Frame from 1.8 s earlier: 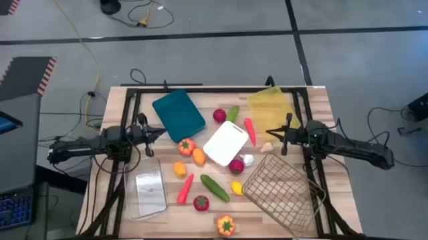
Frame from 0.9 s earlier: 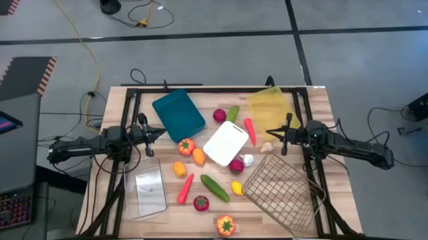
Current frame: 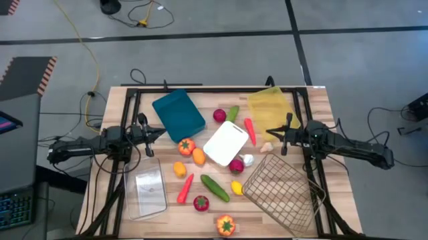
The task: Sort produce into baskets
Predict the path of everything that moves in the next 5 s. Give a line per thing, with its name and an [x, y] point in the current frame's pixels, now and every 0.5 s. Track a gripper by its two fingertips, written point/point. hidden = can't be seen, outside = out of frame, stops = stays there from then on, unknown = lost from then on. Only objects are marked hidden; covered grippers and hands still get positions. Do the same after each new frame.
robot's right gripper: [266, 131]/[266, 130] [266, 132]/[266, 131] [266, 131]/[267, 126] [268, 132]/[268, 121] [274, 127]/[273, 115] [258, 144]/[257, 131] [246, 152]/[249, 140] [245, 156]/[250, 145] [246, 162]/[250, 151] [245, 165]/[249, 154] [247, 164]/[251, 155]

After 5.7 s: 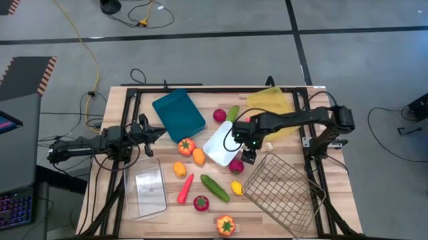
white garlic bulb: hidden [251, 127] [263, 102] [269, 109] [272, 113] stops
robot's left gripper: [167, 130]/[167, 130] [167, 130]/[167, 130] [167, 130]/[167, 130] [167, 130]/[167, 130] [166, 127]/[167, 130] [166, 125]/[167, 132] [166, 125]/[167, 132] [163, 123]/[164, 130] [168, 121]/[170, 129] [176, 136]/[177, 144] [178, 160]/[175, 168]
robot's right gripper: [246, 158]/[250, 149] [250, 134]/[255, 126] [260, 111]/[267, 104] [263, 113]/[270, 106] [266, 119]/[272, 112] [269, 119]/[275, 111] [268, 119]/[275, 110] [268, 119]/[276, 108] [268, 112]/[277, 101] [265, 115]/[274, 103] [262, 120]/[269, 107]

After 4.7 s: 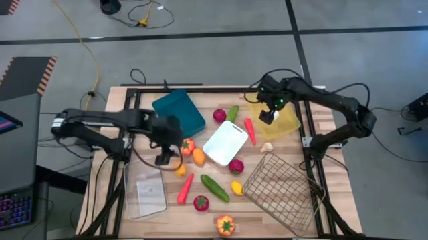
orange-yellow lemon: [179, 169] [179, 169] [179, 169] hidden hidden hidden hidden hidden hidden [186, 122] [185, 125]
robot's left gripper: [181, 148]/[179, 157] [179, 165]/[174, 172] [180, 164]/[175, 171] [184, 167]/[178, 173] [189, 168]/[182, 175] [188, 169]/[183, 174] [194, 167]/[190, 172] [194, 145]/[191, 150] [189, 117]/[187, 122] [185, 111]/[185, 119] [187, 109]/[187, 119]
robot's right gripper: [263, 117]/[271, 104] [261, 120]/[268, 107] [261, 121]/[268, 107] [261, 121]/[268, 107] [261, 121]/[268, 107] [261, 121]/[268, 107] [261, 121]/[268, 107] [261, 121]/[268, 107] [261, 121]/[268, 107] [260, 126]/[265, 111] [264, 138]/[261, 122]

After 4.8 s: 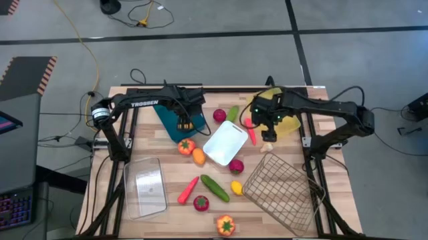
wire basket: [284, 192] [284, 192] [284, 192] [284, 192] [283, 193] [282, 193] [279, 194] [277, 195] stops
robot's right gripper: [263, 134]/[263, 118] [266, 138]/[262, 122] [267, 144]/[261, 128] [274, 149]/[262, 138] [274, 151]/[263, 141] [272, 152]/[262, 143] [270, 152]/[261, 142] [267, 149]/[260, 137] [270, 150]/[262, 139] [269, 151]/[261, 140] [268, 153]/[261, 144]

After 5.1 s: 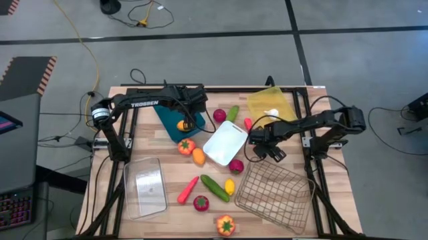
robot's left gripper: [193, 108]/[194, 117] [195, 107]/[195, 116] [203, 97]/[203, 107] [211, 111]/[210, 121] [212, 134]/[210, 144] [209, 145]/[205, 155] [230, 161]/[224, 172] [235, 182]/[228, 191] [236, 180]/[229, 188] [236, 183]/[228, 190] [234, 184]/[228, 189]
robot's right gripper: [268, 153]/[261, 144] [266, 148]/[263, 144] [266, 137]/[263, 131] [275, 118]/[274, 112] [276, 117]/[277, 109] [276, 118]/[277, 107] [273, 116]/[275, 106] [273, 116]/[275, 106] [272, 116]/[274, 105] [272, 115]/[274, 105] [269, 113]/[271, 103]

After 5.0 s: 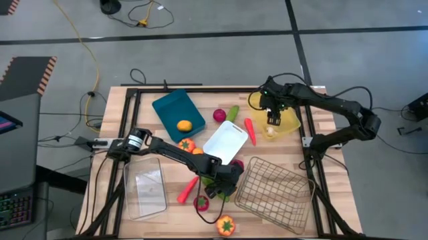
bright yellow lemon: hidden hidden hidden hidden [190, 115] [183, 114] hidden [179, 100] stops
robot's left gripper: [234, 184]/[228, 189] [232, 182]/[227, 188] [218, 161]/[214, 168] [203, 119]/[202, 126] [191, 112]/[191, 118] [186, 106]/[188, 116] [197, 113]/[197, 124] [198, 138]/[194, 149] [201, 146]/[196, 157] [199, 148]/[195, 160] [201, 149]/[197, 161]

